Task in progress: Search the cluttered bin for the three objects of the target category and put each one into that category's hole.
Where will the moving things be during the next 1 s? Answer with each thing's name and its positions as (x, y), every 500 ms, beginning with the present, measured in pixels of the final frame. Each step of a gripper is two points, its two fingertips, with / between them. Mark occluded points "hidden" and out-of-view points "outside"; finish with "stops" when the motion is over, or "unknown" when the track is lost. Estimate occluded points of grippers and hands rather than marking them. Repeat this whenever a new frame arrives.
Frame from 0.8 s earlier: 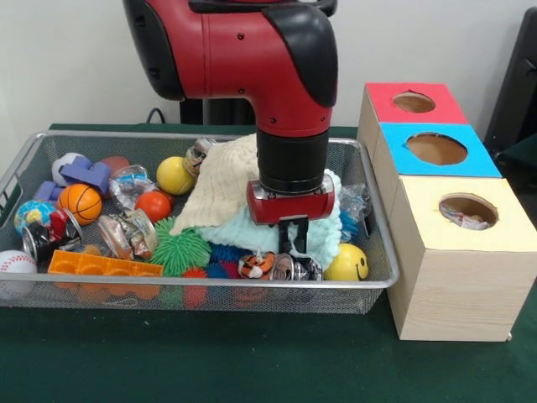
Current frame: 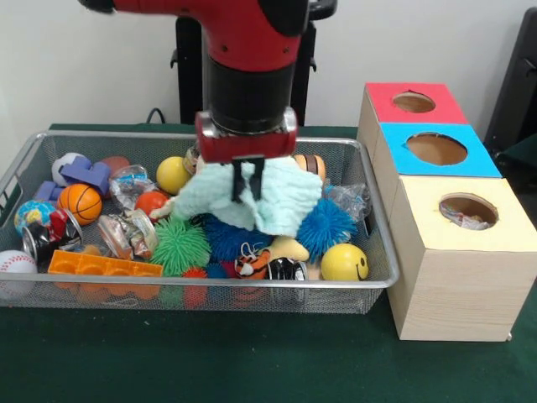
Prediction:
mint green cloth: (250, 195) (196, 214) (71, 274)
cream cloth: (230, 180) (229, 196) (228, 200)
gripper: (248, 205)/(248, 205) (163, 209)/(163, 209) (102, 231)/(102, 231)

